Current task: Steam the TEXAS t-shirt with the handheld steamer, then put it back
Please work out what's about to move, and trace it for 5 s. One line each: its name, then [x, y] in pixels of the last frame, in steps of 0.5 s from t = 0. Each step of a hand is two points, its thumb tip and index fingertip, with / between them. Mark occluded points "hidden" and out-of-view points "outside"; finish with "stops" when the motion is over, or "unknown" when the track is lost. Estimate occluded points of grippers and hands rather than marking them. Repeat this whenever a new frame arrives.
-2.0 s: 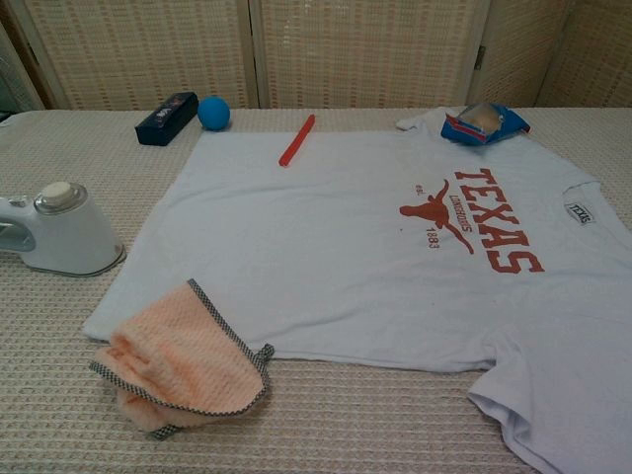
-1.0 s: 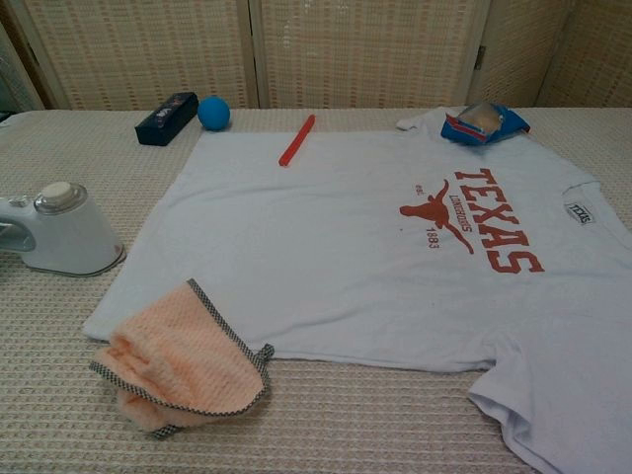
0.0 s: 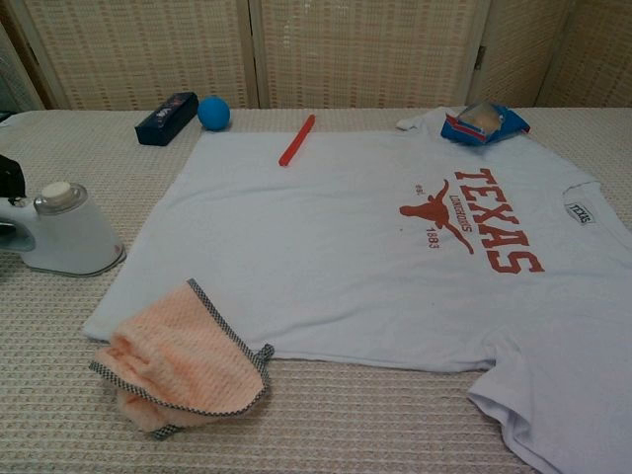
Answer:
white handheld steamer: [55, 229] [73, 214] [116, 166] [205, 169] [265, 213] [233, 211] [161, 173] [156, 163] [212, 191] [228, 214] [251, 236]
left robot hand: [16, 230]/[20, 199] [44, 221]/[41, 194] [85, 174]/[83, 139] [178, 172]/[180, 129] [240, 207]/[248, 166] [210, 205]/[215, 171] [137, 174]/[134, 145] [130, 166]/[126, 134] [185, 192]/[187, 159] [200, 212]/[205, 179] [221, 230]/[233, 189]
right robot hand: outside outside outside [600, 338]/[527, 283] [577, 364]/[507, 309] [580, 365]/[510, 310] [577, 361]/[507, 306] [580, 356]/[509, 302] [587, 355]/[515, 300] stops

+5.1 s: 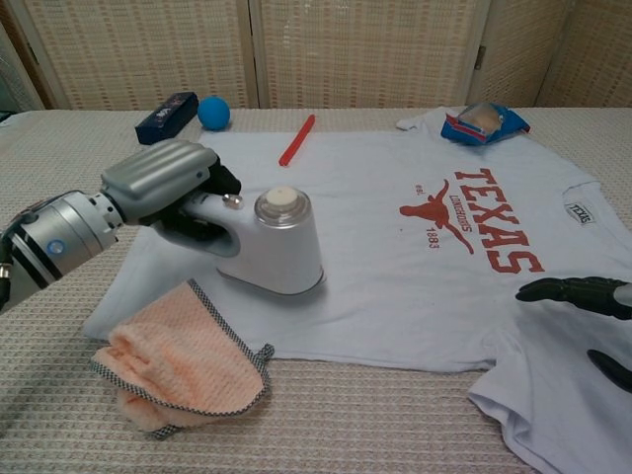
white handheld steamer: [256, 240] [190, 171] [171, 201] [214, 255] [262, 207] [251, 190] [306, 253] [346, 255] [188, 150] [66, 171] [55, 194]
left robot hand: [225, 233]/[238, 192] [169, 170]/[170, 141] [145, 205]/[150, 174] [178, 252]/[194, 212] [235, 203]/[246, 160] [229, 186]/[233, 156] [278, 243]/[292, 202] [310, 244]/[330, 195] [158, 153]/[159, 116] [37, 176]/[34, 144] [30, 203]/[23, 153]
right robot hand: [588, 353]/[515, 296] [591, 349]/[519, 293] [585, 349]/[513, 292] [591, 350]/[516, 292] [596, 349]/[522, 291] [599, 347]/[527, 292] [594, 346]/[520, 290] [605, 365]/[530, 308] [623, 324]/[560, 265] [630, 275]/[595, 214] [630, 270]/[606, 209]

